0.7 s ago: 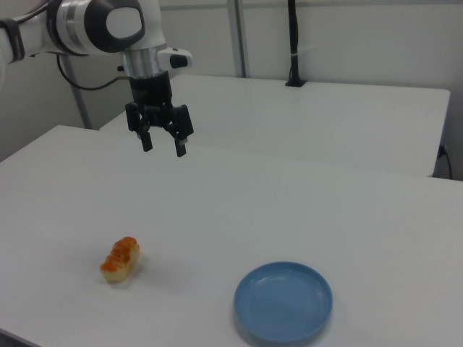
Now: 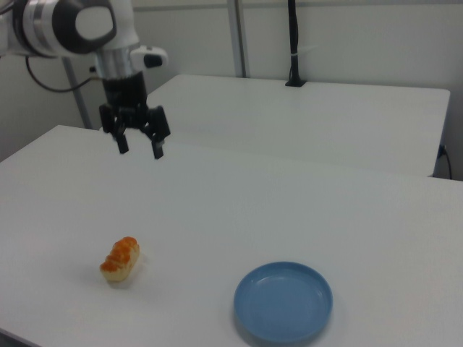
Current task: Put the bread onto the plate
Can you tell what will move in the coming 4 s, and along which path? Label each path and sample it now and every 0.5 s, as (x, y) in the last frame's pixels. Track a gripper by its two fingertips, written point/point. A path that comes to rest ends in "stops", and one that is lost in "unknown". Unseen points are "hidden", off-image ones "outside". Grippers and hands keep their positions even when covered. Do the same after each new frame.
golden bread roll: (120, 260) (120, 260) (120, 260) (127, 257) (156, 242) (204, 253) (271, 295) (283, 299) (290, 301)
gripper: (159, 156)/(127, 152) (129, 207)/(97, 205) (126, 244)/(94, 243) (129, 254)/(106, 254) (138, 229)/(123, 229) (220, 247)/(203, 245) (284, 292)/(266, 289) (305, 287)/(270, 277) (239, 210)/(208, 201)

